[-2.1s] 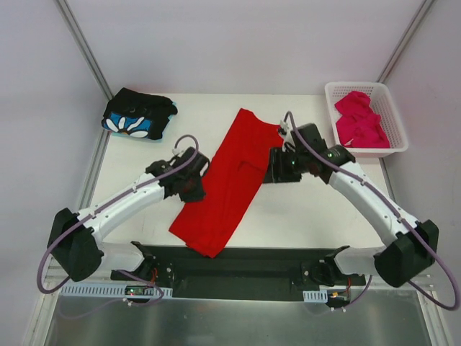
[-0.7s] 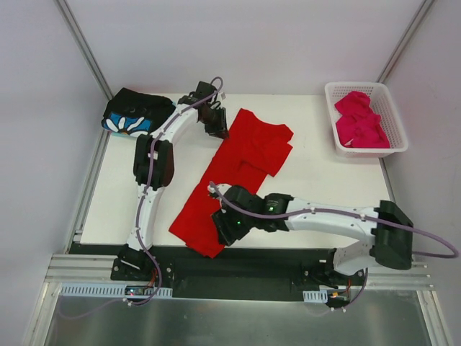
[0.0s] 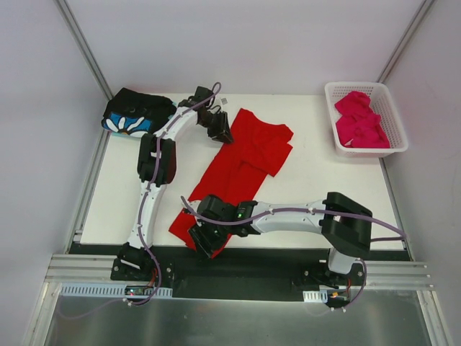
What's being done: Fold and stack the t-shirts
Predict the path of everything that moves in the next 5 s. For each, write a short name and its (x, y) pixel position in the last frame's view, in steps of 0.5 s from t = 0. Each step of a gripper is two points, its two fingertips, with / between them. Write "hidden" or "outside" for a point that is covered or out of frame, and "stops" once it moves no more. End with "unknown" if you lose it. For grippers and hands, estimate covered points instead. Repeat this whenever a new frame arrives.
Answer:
robot's left gripper: (232, 142)/(234, 141) (244, 134)/(246, 133) (240, 150)/(242, 149) (236, 148)/(238, 147) (234, 148)/(236, 147) (232, 147)/(234, 146) (229, 146)/(232, 145) (224, 144)/(226, 143) (220, 143)/(223, 141) (208, 117)/(219, 113) (186, 186)/(201, 179)
robot's right gripper: (198, 259)/(206, 251) (199, 261)/(206, 254) (200, 255)/(208, 249) (214, 239)/(223, 234) (212, 233)/(222, 228) (215, 238)/(225, 233) (219, 238)/(228, 234) (238, 235)/(248, 231) (253, 232)/(262, 229) (253, 229)/(264, 226) (259, 205)/(274, 204)

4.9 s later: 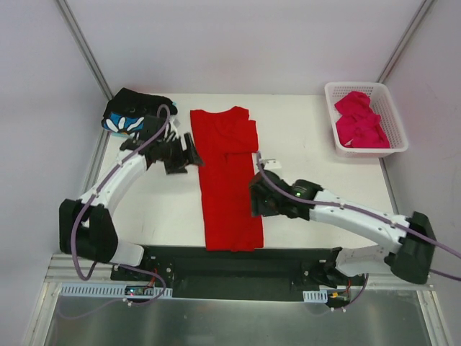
red t-shirt: (228, 177) (228, 177) (228, 177) (228, 177) (228, 177) (228, 177) (225, 168) stops
robot's left gripper: (188, 169)/(203, 162) (193, 211)/(208, 203) (196, 191)/(211, 183) (203, 155)/(216, 149) (212, 145)/(213, 145) (210, 143)/(210, 143) (212, 130)/(212, 130) (213, 125)/(213, 124) (200, 161)/(203, 158) (200, 204)/(203, 201) (196, 211)/(199, 208)
robot's right gripper: (253, 209)/(268, 207) (257, 217)/(270, 218) (249, 194)/(262, 194) (246, 178)/(251, 178) (246, 167)/(248, 167) (240, 168)/(241, 168) (237, 160)/(237, 161) (243, 152)/(244, 153) (245, 175)/(251, 177) (254, 213)/(261, 214) (251, 219)/(258, 220)

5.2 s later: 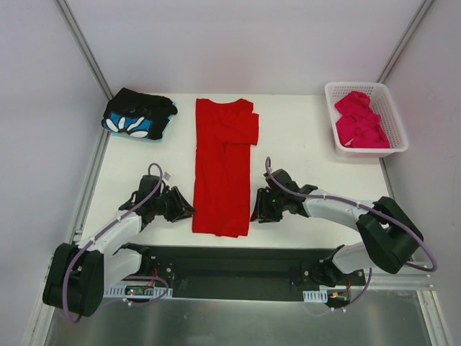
robot's left gripper: (191, 213)/(195, 211) (188, 226)/(193, 223) (191, 228)/(195, 224) (196, 224)/(197, 223) (197, 223)/(198, 223) (198, 223)/(199, 223) (199, 223)/(199, 223) (199, 223)/(199, 223) (200, 232)/(200, 232) (200, 234)/(201, 234) (202, 224)/(202, 223)
robot's right gripper: (251, 220)/(258, 221) (256, 221)/(264, 222) (255, 223)/(262, 224) (250, 223)/(259, 225) (242, 225)/(251, 227) (243, 228)/(248, 229) (240, 229)/(247, 230) (243, 232)/(243, 232) (253, 232)/(253, 232) (257, 234)/(257, 234) (255, 224)/(255, 224)

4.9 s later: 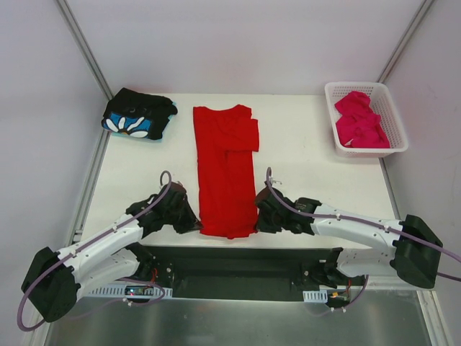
red t-shirt: (227, 170) (227, 162) (226, 157) (226, 152) (225, 148) stops
robot's left gripper: (202, 226)/(202, 226) (203, 211)/(204, 210) (199, 182)/(199, 182) (203, 163)/(204, 163) (199, 152)/(199, 151) (201, 156)/(201, 156) (197, 153)/(197, 153) (186, 143)/(205, 133) (183, 172)/(203, 162) (185, 195)/(204, 185) (188, 190)/(203, 182)
robot's right gripper: (256, 227)/(256, 227) (258, 211)/(258, 211) (257, 181)/(257, 181) (251, 162)/(251, 162) (249, 150)/(249, 150) (248, 154)/(248, 154) (249, 148)/(250, 148) (245, 125)/(252, 126) (246, 161)/(253, 162) (254, 191)/(261, 192) (254, 186)/(261, 187)

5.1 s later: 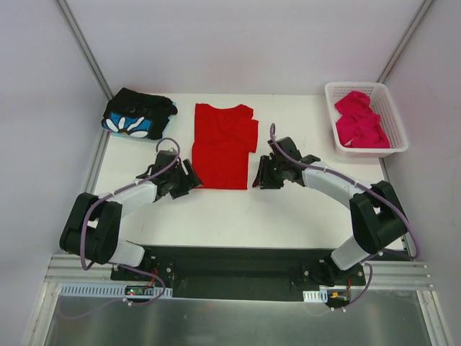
red t-shirt: (223, 146) (223, 146) (223, 146) (223, 146) (223, 147) (223, 147) (223, 147) (223, 147) (223, 147) (224, 150) (227, 159)
robot's left gripper: (189, 190)/(202, 183) (196, 184)/(201, 181) (195, 185)/(201, 181) (193, 187)/(199, 183) (185, 188)/(190, 185) (187, 184)/(193, 180) (192, 182)/(192, 182) (192, 182)/(193, 182) (193, 183)/(193, 182) (193, 183)/(193, 183) (203, 196)/(203, 196)
robot's right gripper: (254, 185)/(260, 187) (252, 183)/(258, 184) (253, 184)/(259, 185) (250, 183)/(255, 185) (248, 183)/(254, 185) (249, 183)/(254, 185) (249, 183)/(255, 184) (242, 184)/(249, 186) (240, 185)/(245, 187) (241, 190)/(241, 190) (252, 200)/(252, 200)

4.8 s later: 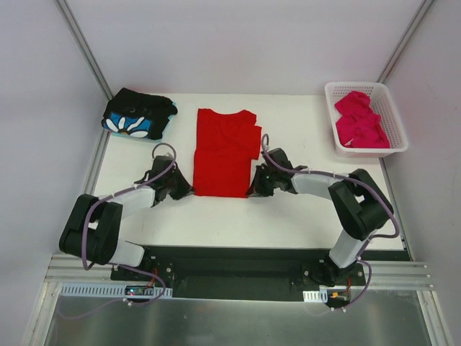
red t-shirt: (225, 154) (230, 170) (235, 170) (238, 168) (239, 164) (239, 161) (239, 158) stops
robot's left gripper: (195, 190)/(195, 190) (201, 207)/(201, 207) (198, 202)/(199, 202) (202, 181)/(202, 181) (205, 164)/(205, 164) (202, 153)/(202, 153) (205, 134)/(206, 134) (207, 138)/(208, 138) (196, 142)/(214, 133) (190, 149)/(211, 139) (196, 171)/(216, 162)
robot's right gripper: (247, 194)/(247, 194) (255, 208)/(255, 208) (265, 208)/(265, 208) (267, 182)/(267, 182) (271, 169)/(271, 169) (264, 153)/(264, 153) (265, 140)/(265, 140) (263, 142)/(263, 142) (261, 140)/(267, 142) (258, 144)/(266, 147) (260, 165)/(268, 168)

